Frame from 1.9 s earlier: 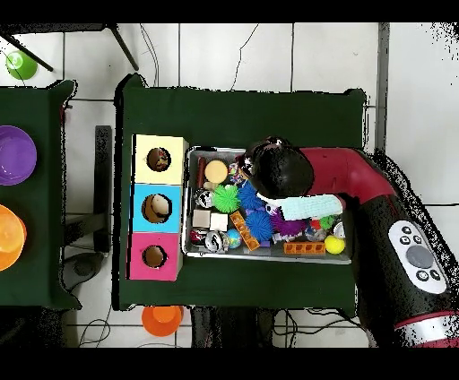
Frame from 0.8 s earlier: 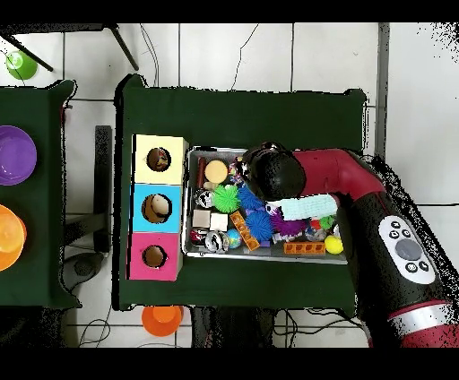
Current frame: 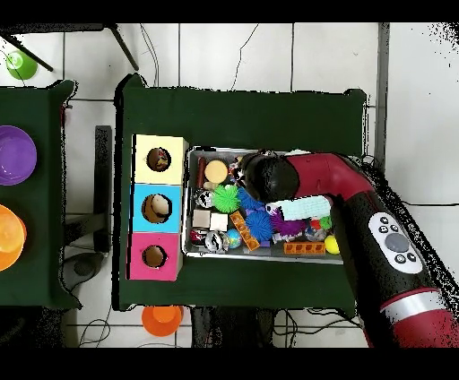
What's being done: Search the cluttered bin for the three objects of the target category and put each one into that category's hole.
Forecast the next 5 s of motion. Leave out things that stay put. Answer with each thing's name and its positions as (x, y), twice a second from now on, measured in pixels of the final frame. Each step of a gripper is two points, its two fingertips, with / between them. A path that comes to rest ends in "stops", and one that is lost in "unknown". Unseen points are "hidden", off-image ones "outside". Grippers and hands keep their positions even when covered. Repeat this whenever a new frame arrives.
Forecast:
gripper: (243, 168)/(254, 159) (244, 172)/(255, 163) (244, 174)/(254, 165) (244, 169)/(254, 160) (240, 169)/(251, 160) (230, 168)/(240, 159) (229, 169)/(238, 159) (237, 167)/(246, 157) (241, 169)/(250, 159) (242, 173)/(250, 163) (247, 169)/(247, 169)

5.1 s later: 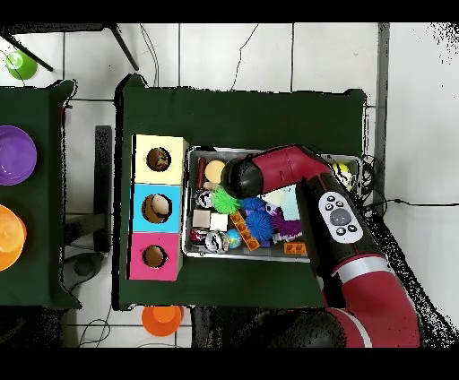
yellow toy dog: hidden hidden hidden (275, 204) (267, 209) (241, 220) (237, 221) stops
gripper: (248, 169)/(248, 169) (249, 168)/(249, 168) (257, 173)/(257, 173) (274, 191)/(274, 191) (278, 199)/(287, 188) (278, 198)/(288, 187) (274, 177)/(284, 168) (267, 168)/(278, 159) (247, 177)/(257, 167) (235, 180)/(245, 170) (233, 176)/(243, 166)

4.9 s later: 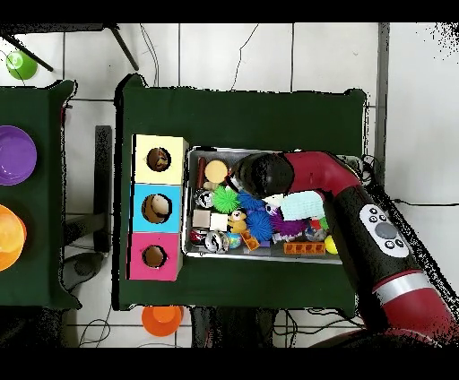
crumpled multicolored wrapper: hidden hidden (237, 174) (237, 174) (237, 174) hidden hidden hidden hidden (242, 174) (249, 167)
gripper: (233, 177)/(243, 168) (233, 173)/(243, 164) (235, 174)/(244, 165) (235, 176)/(244, 166) (231, 174)/(241, 164) (231, 173)/(240, 163) (229, 182)/(237, 171) (231, 181)/(237, 173) (235, 176)/(235, 176) (238, 175)/(238, 175) (249, 168)/(249, 168)

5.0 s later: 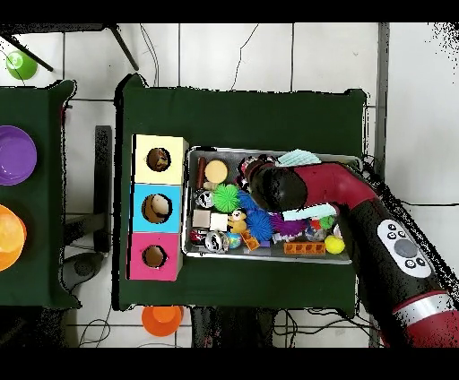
crumpled multicolored wrapper: (249, 167) (226, 163) (191, 162) (169, 169) (167, 170) (164, 162) (162, 160) (163, 168) (161, 169) (163, 164) (164, 157)
gripper: (249, 167)/(249, 167) (224, 163)/(224, 163) (184, 165)/(184, 165) (159, 171)/(159, 171) (159, 174)/(159, 174) (161, 165)/(161, 165) (159, 160)/(159, 160) (159, 170)/(159, 170) (158, 171)/(158, 171) (160, 165)/(160, 165) (163, 157)/(163, 157)

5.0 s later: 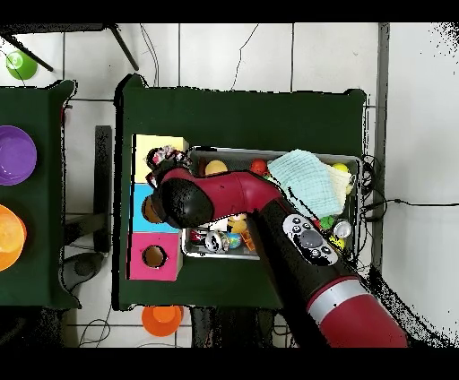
gripper: (163, 157)/(163, 157) (164, 160)/(164, 160) (162, 160)/(162, 160) (158, 160)/(158, 160) (154, 166)/(160, 159) (151, 168)/(161, 157) (151, 167)/(161, 156) (146, 176)/(156, 164) (142, 176)/(152, 163) (149, 179)/(158, 166) (154, 173)/(154, 173)

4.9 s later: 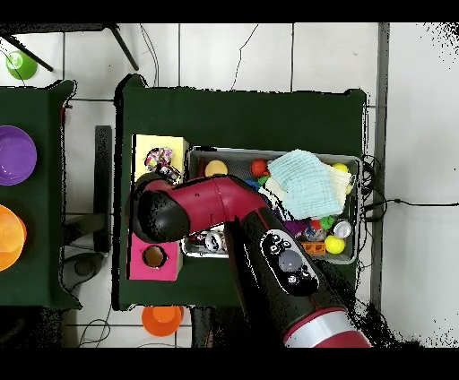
gripper: (152, 175)/(156, 171) (154, 173)/(154, 173) (153, 167)/(153, 167) (157, 168)/(157, 168) (161, 176)/(161, 176) (161, 170)/(161, 170) (162, 166)/(162, 166) (164, 165)/(164, 165) (164, 160)/(164, 160) stops

